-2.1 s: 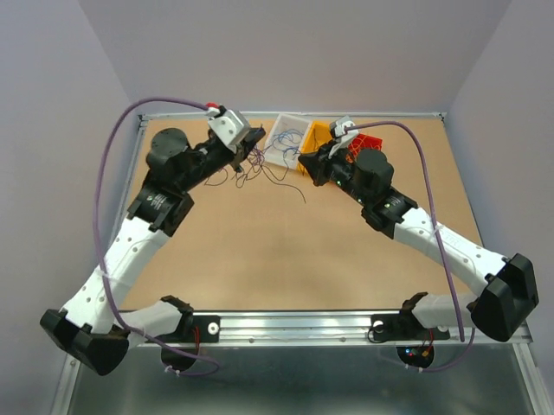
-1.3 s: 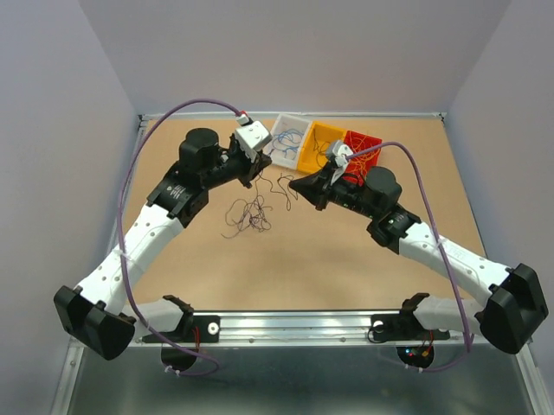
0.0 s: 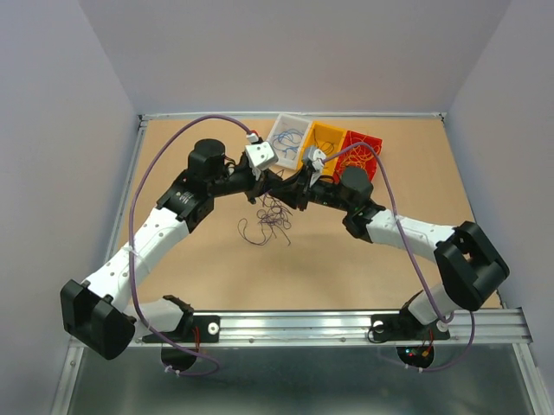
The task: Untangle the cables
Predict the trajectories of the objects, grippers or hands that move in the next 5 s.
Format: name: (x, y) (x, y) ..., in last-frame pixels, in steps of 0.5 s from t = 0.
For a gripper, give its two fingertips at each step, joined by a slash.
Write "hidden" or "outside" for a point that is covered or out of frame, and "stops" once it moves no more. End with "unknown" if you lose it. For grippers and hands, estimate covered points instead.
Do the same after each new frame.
dark thin cable: (274, 212) (278, 193) (282, 174) (287, 156) (286, 132) (301, 104) (322, 121) (323, 129) (319, 102) (321, 128) (319, 152)
dark thin cable: (272, 221) (278, 211) (284, 201) (290, 190) (279, 219) (274, 230) stops
dark thin cable: (261, 225) (269, 214) (278, 203) (287, 193) (266, 214) (258, 223) stops
robot's left gripper: (283, 181)/(283, 181) (284, 178)/(284, 178) (242, 156)/(260, 179) (247, 165)/(262, 190) (271, 160)/(283, 174) (267, 162)/(283, 175) (249, 154)/(269, 167) (248, 157)/(267, 169) stops
robot's right gripper: (268, 191)/(269, 188) (264, 192)/(264, 192) (270, 173)/(270, 173) (275, 139)/(275, 139) (273, 117)/(273, 117) (288, 91)/(288, 91) (321, 111)/(321, 111) (317, 129)/(317, 129) (314, 88)/(314, 88) (319, 113)/(319, 113) (327, 154)/(327, 154)

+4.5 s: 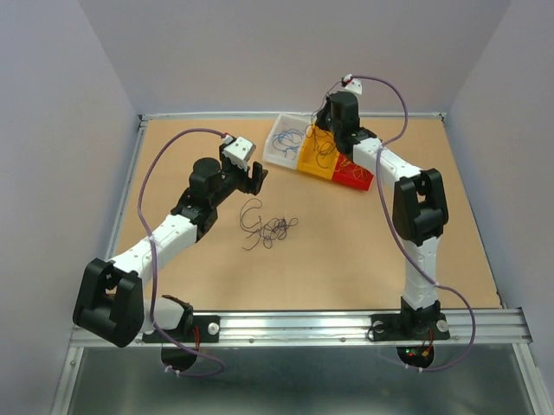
dark thin cable: (321, 128) (319, 152) (322, 147) (328, 169) stops
white bin with blue cables: (287, 140) (287, 142) (288, 140) (292, 160) stops
yellow bin: (321, 150) (322, 151) (325, 146) (329, 164) stops
red bin with yellow cables: (357, 160) (358, 161) (361, 153) (367, 169) stops
robot's left gripper: (248, 159)/(268, 171) (247, 159)/(266, 170) (247, 160)/(267, 171) (247, 160)/(267, 171) (246, 158)/(267, 170) (245, 158)/(267, 171) (245, 159)/(267, 172) (245, 160)/(267, 173) (246, 159)/(268, 172) (244, 164)/(267, 180) (231, 175)/(253, 192)
robot's right gripper: (319, 113)/(319, 113) (327, 154)/(327, 154) (324, 159)/(324, 159) (329, 177)/(330, 177) (324, 162)/(334, 162) (329, 133)/(342, 134) (335, 140)/(347, 142) (337, 147)/(337, 147) (328, 161)/(328, 161) (324, 152)/(343, 154) (299, 190)/(320, 185)

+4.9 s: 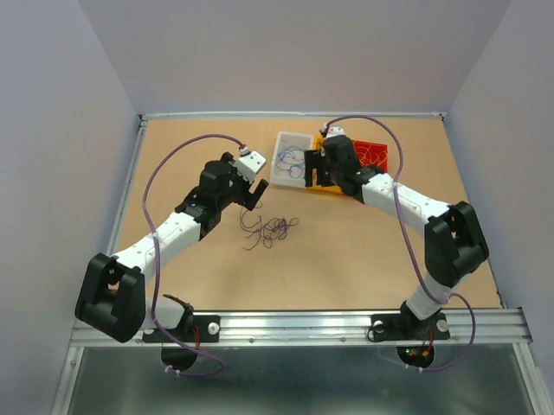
dark thin cable: (274, 230) (274, 230) (275, 231) (288, 216) (283, 211) hidden (309, 221) (289, 215) (274, 223) (276, 235) (278, 246)
dark thin cable: (258, 223) (258, 223) (258, 224) (255, 202) (224, 175) (182, 159) (233, 156) (264, 134) (255, 106) (238, 122) (234, 151)
robot's left gripper: (236, 172)/(259, 190) (234, 192)/(251, 207) (247, 205)/(251, 208) (230, 185)/(230, 185) (184, 137)/(184, 137) (178, 111)/(178, 111) (207, 87)/(207, 87) (279, 102)/(279, 102) (231, 10)/(231, 10) (189, 16)/(189, 16) (220, 86)/(220, 86)
robot's right gripper: (306, 176)/(329, 174) (280, 220)/(298, 211) (284, 228)/(288, 225) (299, 214)/(299, 214) (320, 206)/(322, 205) (299, 210)/(320, 204) (274, 205)/(292, 188) (256, 189)/(258, 184) (256, 215)/(256, 214) (277, 231)/(279, 229) (265, 238)/(280, 223)

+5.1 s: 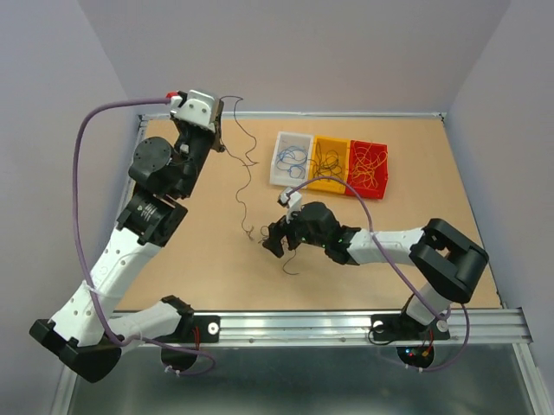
dark thin cable: (279, 246) (281, 249) (294, 234) (315, 190) (321, 163) (320, 166) (319, 169) (322, 170) hidden hidden (322, 170)
dark thin cable: (242, 166) (234, 187) (240, 197) (247, 197) (248, 195) (248, 195) (248, 196) (253, 205) (252, 215) (242, 226) (241, 227)
robot's left gripper: (221, 100)/(221, 100) (213, 127)/(213, 127) (216, 139)/(216, 139) (230, 156)/(230, 156) (234, 154)/(234, 154) (234, 155)/(234, 155) (237, 155)/(237, 155) (244, 171)/(244, 171) (245, 196)/(254, 207) (220, 182)/(239, 201) (192, 175)/(215, 186)
robot's right gripper: (262, 244)/(277, 228) (266, 242)/(276, 234) (287, 221)/(287, 221) (326, 151)/(326, 151) (338, 133)/(338, 133) (329, 154)/(329, 154) (320, 170)/(321, 170) (303, 164)/(326, 159) (279, 196)/(299, 185) (272, 197)/(290, 187) (235, 213)/(256, 201)

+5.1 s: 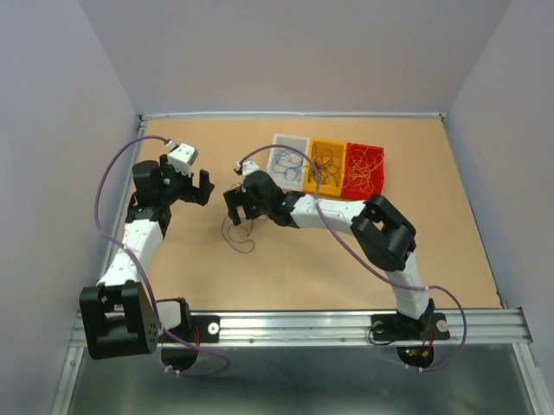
dark thin cable: (241, 227) (240, 227) (245, 238) (269, 235) (303, 175) (318, 147) (318, 156) (318, 161) (320, 161) stops
robot's right gripper: (232, 212)/(254, 201) (230, 202)/(255, 197) (235, 214)/(255, 209) (261, 224)/(261, 224) (308, 140)/(308, 140) (322, 121)/(322, 121) (318, 169)/(318, 169) (320, 168)/(320, 168) (325, 169)/(332, 169) (321, 160)/(348, 161) (345, 196)/(370, 195)

